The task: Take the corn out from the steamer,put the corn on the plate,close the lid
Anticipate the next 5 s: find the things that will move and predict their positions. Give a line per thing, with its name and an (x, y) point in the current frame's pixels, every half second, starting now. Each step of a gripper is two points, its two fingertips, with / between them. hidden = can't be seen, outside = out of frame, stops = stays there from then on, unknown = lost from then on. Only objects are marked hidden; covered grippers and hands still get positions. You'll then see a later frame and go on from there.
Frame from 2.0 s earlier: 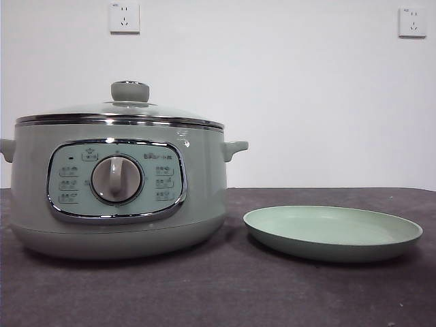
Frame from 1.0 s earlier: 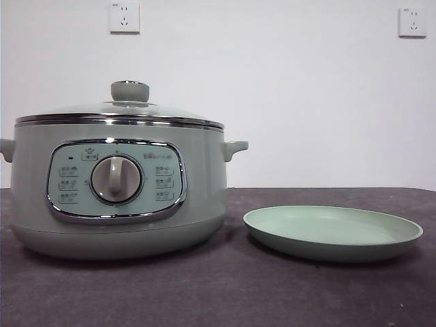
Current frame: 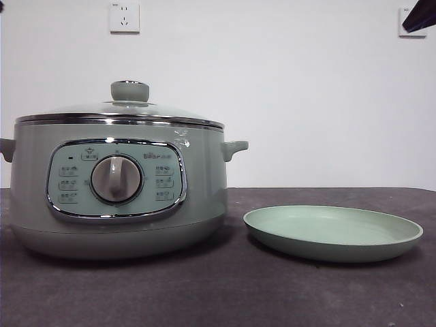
glass lid with knob: (120, 112) (120, 112) (120, 112) (120, 112) (120, 112) (93, 54) (68, 0) hidden hidden (35, 0) (28, 1)
left gripper: (2, 8)/(26, 0) (14, 38)/(41, 10) (63, 50)/(97, 26) (104, 74)/(140, 60) (112, 92)/(147, 87) outside outside outside outside outside outside
right gripper: (403, 26)/(408, 31) (378, 32)/(418, 70) (375, 29)/(420, 72) (375, 29)/(420, 72) (375, 30)/(420, 72) (321, 12)/(355, 52) (198, 14)/(239, 55) (130, 89)/(180, 114) (120, 160)/(168, 169) (130, 181)/(160, 181) (137, 150)/(152, 143)

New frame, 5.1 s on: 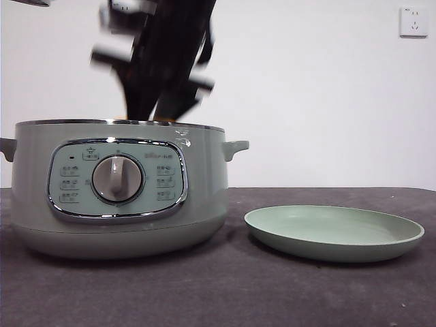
glass lid with knob: (26, 1) (38, 3) (44, 10) (44, 10) (44, 10) (45, 6) (55, 14) (81, 44) (108, 79) (119, 109) (119, 112)
yellow corn cob: (144, 135) (217, 54) (318, 86) (338, 150) (336, 201) (347, 210) (350, 222) (354, 223) stops
left gripper: outside outside outside outside outside outside outside (65, 15)/(100, 15) (99, 61)/(136, 59) (113, 96)/(148, 94) (112, 99)/(149, 96)
right gripper: (138, 141)/(150, 132) (206, 59)/(225, 50) (303, 95)/(321, 81) (323, 161)/(344, 146) (321, 210)/(346, 197) (333, 219)/(355, 207) (327, 210)/(367, 206) (333, 166)/(382, 166) (342, 116)/(392, 121) (349, 110)/(399, 115) (348, 110)/(398, 115)

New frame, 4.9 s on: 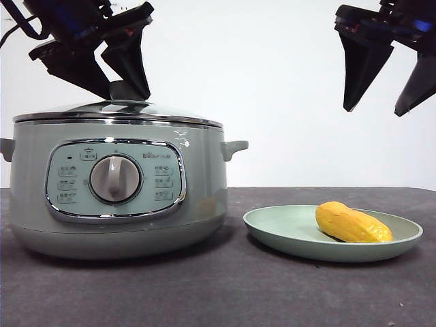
left gripper: (112, 99)/(148, 97) (110, 98)/(153, 90) (63, 14)/(83, 7) (10, 11)/(19, 1) (11, 35)/(14, 30) outside outside outside outside outside outside
right gripper: (348, 110)/(399, 115) (348, 109)/(398, 114) (382, 37)/(401, 42) (418, 30)/(425, 36) (426, 37)/(430, 44) stops

